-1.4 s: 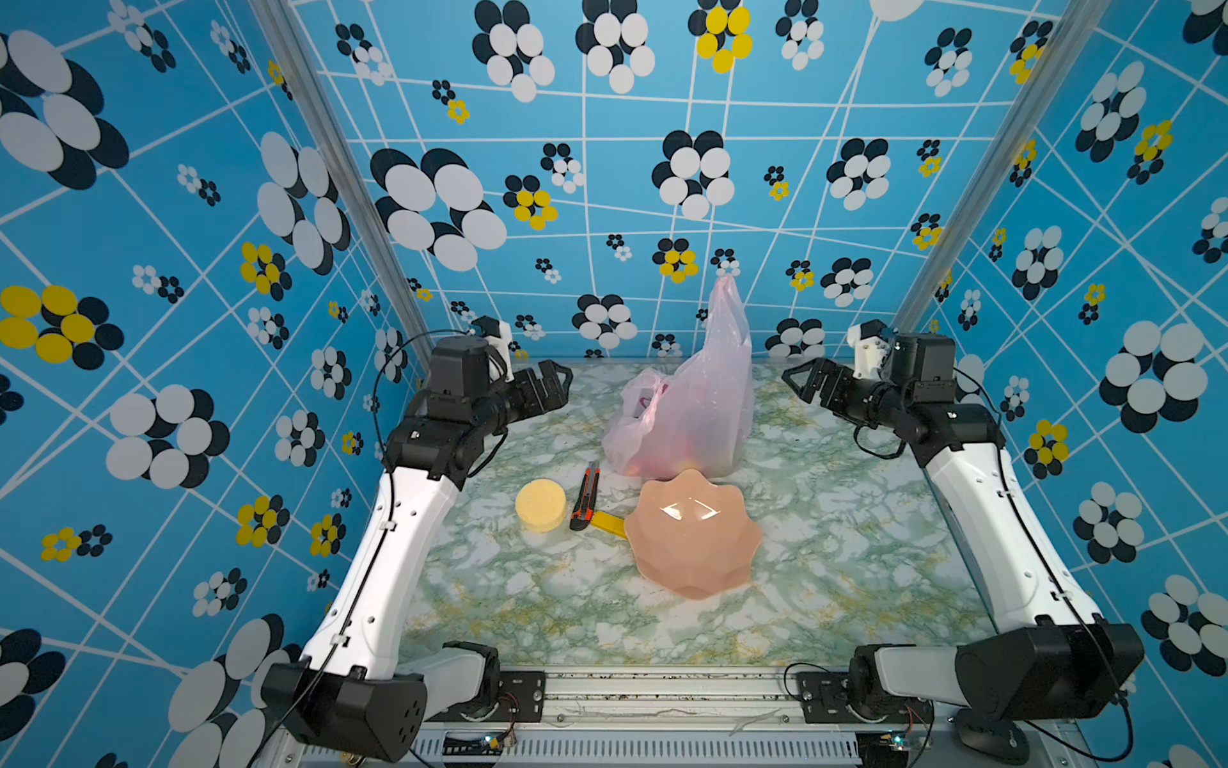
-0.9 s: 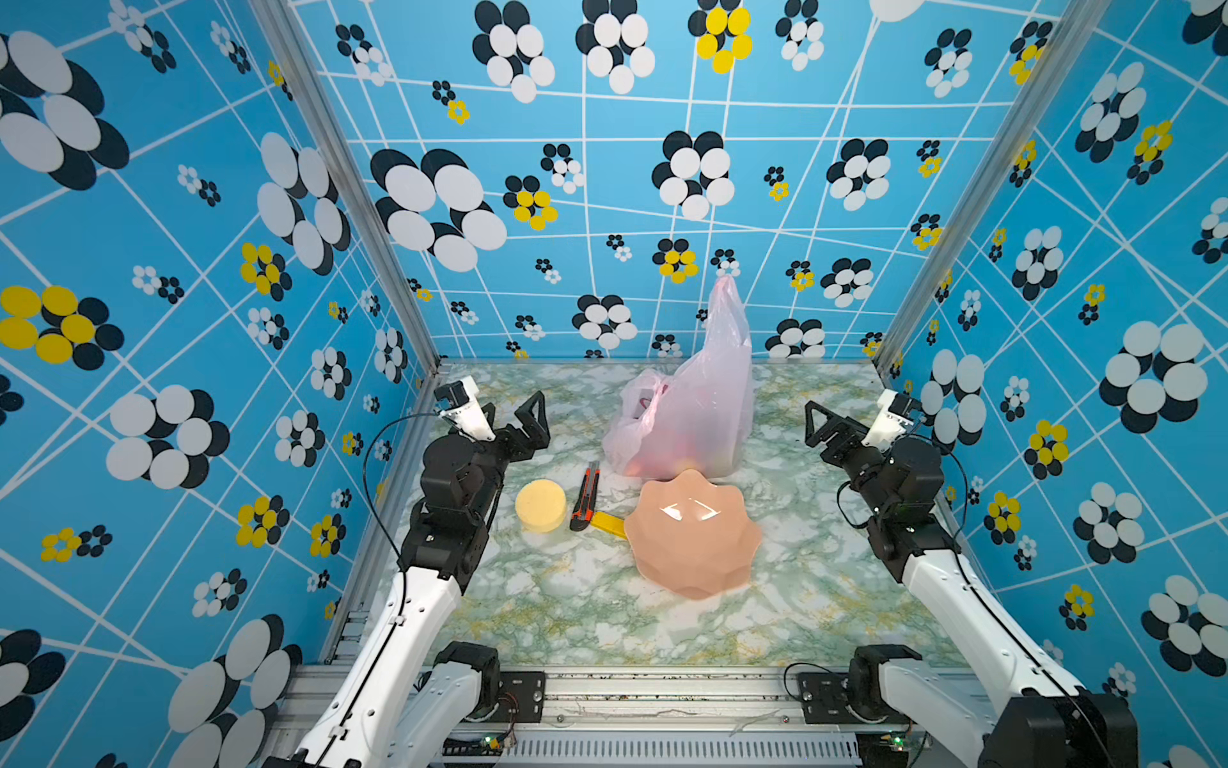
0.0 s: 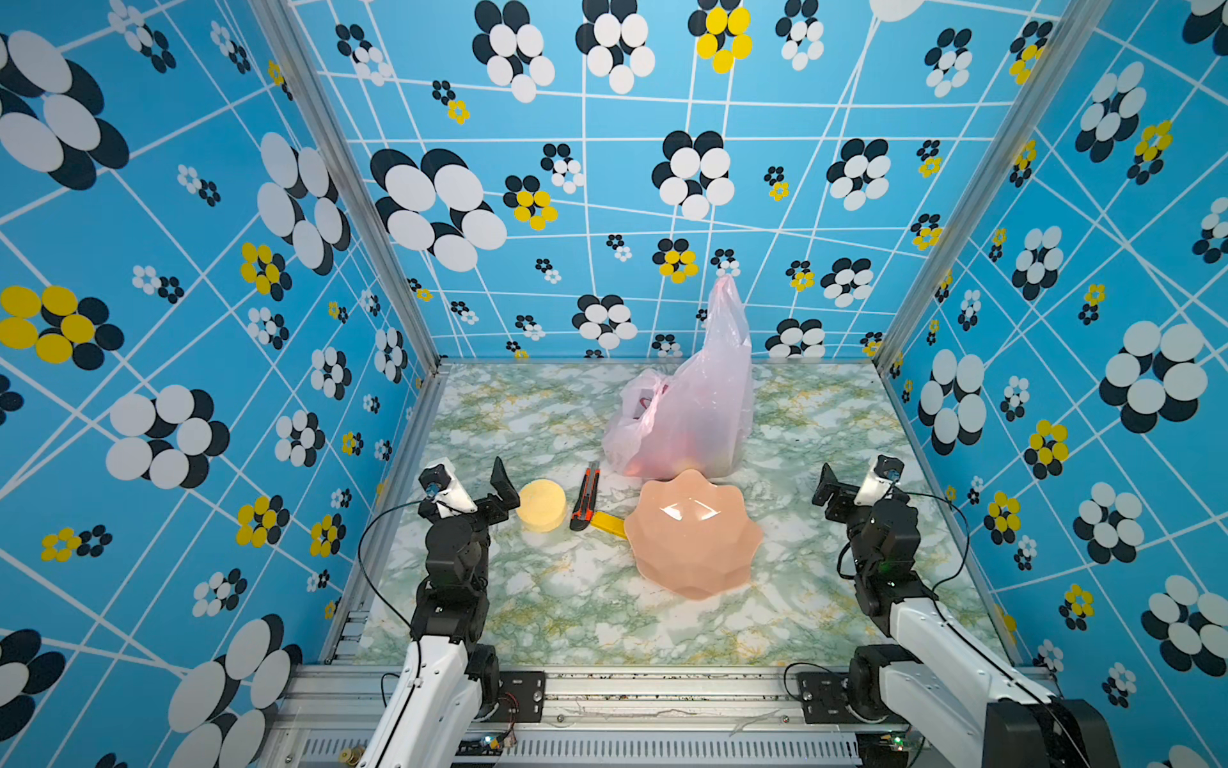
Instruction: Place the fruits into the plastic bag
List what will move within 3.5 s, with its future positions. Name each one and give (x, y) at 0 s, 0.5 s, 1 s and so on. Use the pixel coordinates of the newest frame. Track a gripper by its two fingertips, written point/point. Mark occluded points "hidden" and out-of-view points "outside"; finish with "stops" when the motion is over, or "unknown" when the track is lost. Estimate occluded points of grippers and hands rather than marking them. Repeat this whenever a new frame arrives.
robot's left gripper: (448, 472)/(499, 458) (437, 480)/(487, 462) (450, 481)/(498, 467) (469, 472)/(514, 465) (488, 454)/(532, 454) stops
robot's right gripper: (827, 465)/(878, 477) (815, 473)/(864, 484) (812, 467)/(860, 477) (808, 461)/(856, 470) stops

